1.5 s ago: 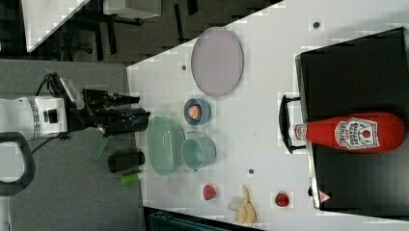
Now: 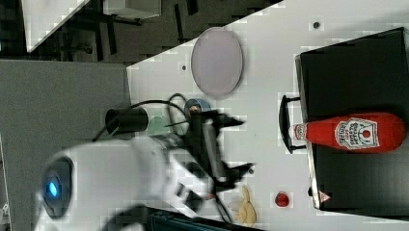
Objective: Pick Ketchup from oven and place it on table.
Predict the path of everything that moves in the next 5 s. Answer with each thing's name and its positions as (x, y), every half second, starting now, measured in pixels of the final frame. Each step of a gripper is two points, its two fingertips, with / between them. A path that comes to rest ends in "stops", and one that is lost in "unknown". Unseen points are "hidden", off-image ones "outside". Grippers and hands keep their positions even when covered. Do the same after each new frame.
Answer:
red ketchup bottle: (353, 133) (353, 133) (354, 131) (350, 129) (311, 121) (285, 119) (263, 120) (242, 121) (245, 123) (251, 124) (251, 124)
black robot gripper: (245, 122)/(254, 165) (308, 119)/(315, 167) (339, 114)/(343, 159) (340, 108)/(342, 145) (310, 101)/(307, 138) (284, 102)/(284, 134) (260, 107)/(266, 132) (237, 113)/(248, 130) (238, 113)/(251, 131) (230, 112)/(242, 134) (194, 112)/(205, 137)

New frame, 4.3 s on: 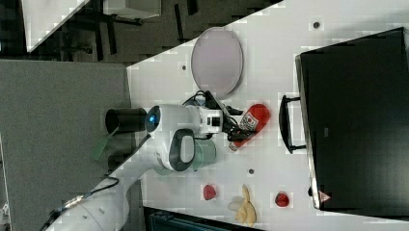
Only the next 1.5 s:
black robot gripper: (243, 112)/(256, 133) (207, 112)/(218, 136) (170, 112)/(181, 139) (150, 112)/(160, 141)

